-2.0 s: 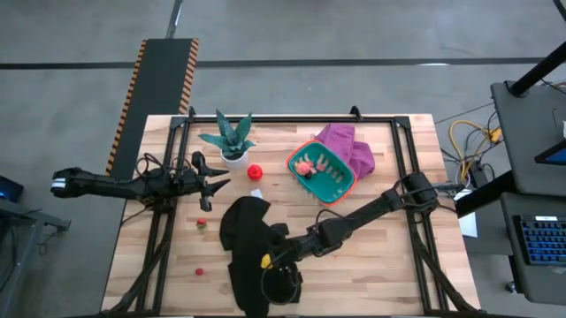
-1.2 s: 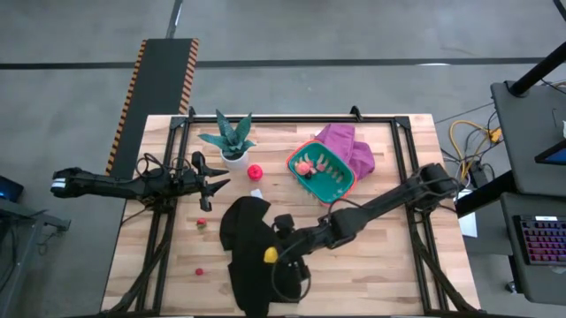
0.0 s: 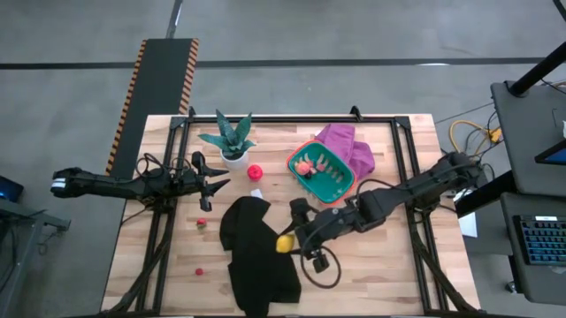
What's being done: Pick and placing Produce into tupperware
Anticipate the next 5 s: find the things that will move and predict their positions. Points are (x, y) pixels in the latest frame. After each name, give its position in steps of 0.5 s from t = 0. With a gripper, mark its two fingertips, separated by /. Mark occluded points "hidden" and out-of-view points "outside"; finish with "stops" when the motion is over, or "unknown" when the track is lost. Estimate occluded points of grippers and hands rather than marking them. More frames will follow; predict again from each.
yellow lemon: (285, 243) (295, 234) (306, 211) (310, 207) (312, 208) (314, 206) (315, 195) (317, 184) (318, 172) (320, 156) (326, 140)
robot's right gripper: (285, 251)/(281, 236) (295, 243)/(290, 227) (304, 219)/(302, 203) (311, 192)/(314, 177) (313, 212)/(311, 197) (311, 208)/(309, 190) (311, 188)/(313, 171) (314, 214)/(311, 197) (311, 169)/(315, 154) (315, 160)/(320, 145) (322, 143)/(329, 132)

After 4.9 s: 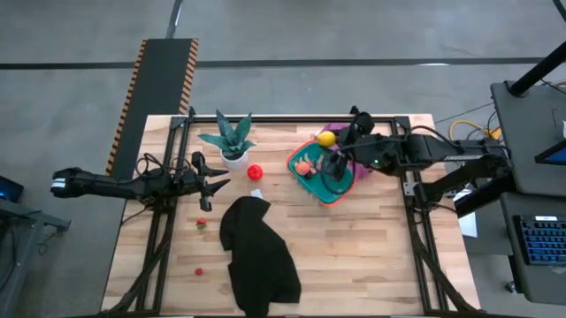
yellow lemon: (326, 139) (325, 143) (319, 155) (320, 157) (320, 160) (320, 159) (324, 149) (323, 151) (322, 157) (322, 169) (324, 168)
robot's right gripper: (321, 145)/(329, 133) (322, 150)/(328, 138) (317, 161)/(320, 149) (311, 159)/(314, 147) (318, 171)/(320, 159) (316, 164)/(319, 153) (319, 155)/(324, 144) (318, 158)/(323, 147) (318, 168)/(320, 157) (320, 169)/(322, 158) (320, 173)/(322, 162)

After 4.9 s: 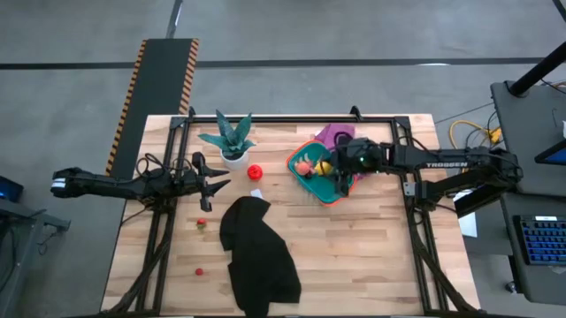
yellow lemon: (324, 168) (326, 170) (329, 171) (330, 175) (332, 178) (333, 178) (333, 175) (324, 175) hidden hidden hidden
robot's right gripper: (320, 172)/(322, 161) (322, 176)/(323, 165) (326, 178)/(328, 168) (328, 181)/(330, 171) (329, 187)/(330, 177) (330, 185)/(333, 175) (330, 180)/(334, 170) (322, 180)/(327, 171) (321, 183)/(326, 174) (320, 184)/(327, 174) (315, 180)/(325, 164)

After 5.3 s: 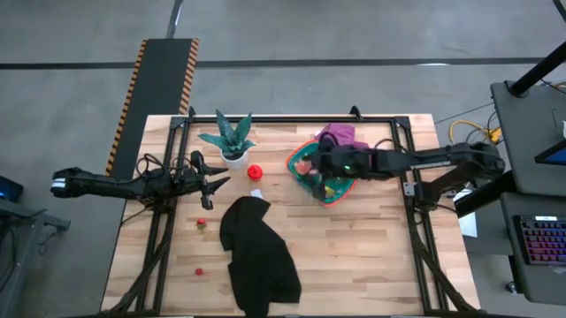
robot's left gripper: (228, 170)/(230, 176) (229, 171)/(230, 177) (227, 169)/(229, 175) (225, 167)/(227, 173) (221, 170)/(222, 177) (220, 153)/(221, 175) (226, 170)/(232, 180) (203, 200)/(217, 205) (197, 218)/(214, 223) (196, 220)/(214, 224) (192, 217)/(209, 222)
robot's right gripper: (297, 178)/(302, 160) (297, 207)/(295, 186) (275, 205)/(275, 185) (296, 203)/(295, 202) (321, 207)/(321, 207) stops

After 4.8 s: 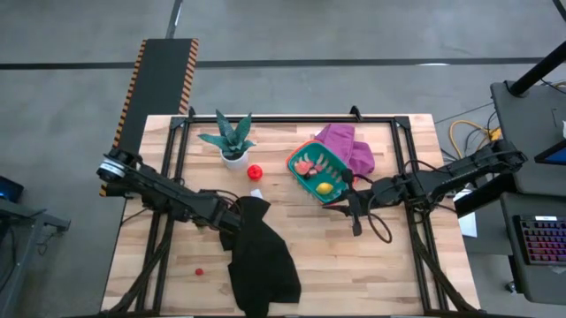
red strawberry: (202, 223) (202, 223) (202, 223) (202, 223) (202, 223) hidden hidden hidden (300, 175) (317, 165) (319, 161)
robot's left gripper: (193, 218)/(210, 223) (196, 219)/(213, 224) (196, 219)/(213, 225) (200, 221)/(211, 225) (202, 223)/(208, 225) (206, 220)/(212, 222) (252, 194)/(256, 197) (278, 176)/(281, 181) (304, 169)/(306, 175) (316, 159)/(319, 164) (318, 155)/(322, 159)
robot's right gripper: (322, 206)/(322, 206) (322, 206)/(322, 206) (323, 206)/(322, 206) (323, 206)/(322, 206) (323, 206)/(322, 206) (323, 206)/(322, 206) (322, 206)/(322, 206) (323, 204)/(323, 204) (340, 195)/(340, 195) (352, 191)/(352, 191) (352, 192)/(352, 192)

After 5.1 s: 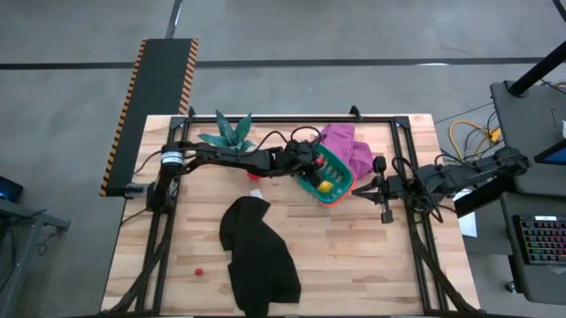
robot's left gripper: (318, 154)/(322, 159) (316, 152)/(322, 158) (324, 151)/(327, 159) (321, 142)/(323, 155) (323, 147)/(324, 176) (264, 176)/(266, 206) (214, 223)/(222, 247) (180, 264)/(202, 277) (193, 282)/(213, 294) (194, 273)/(211, 284) (193, 270)/(210, 281)

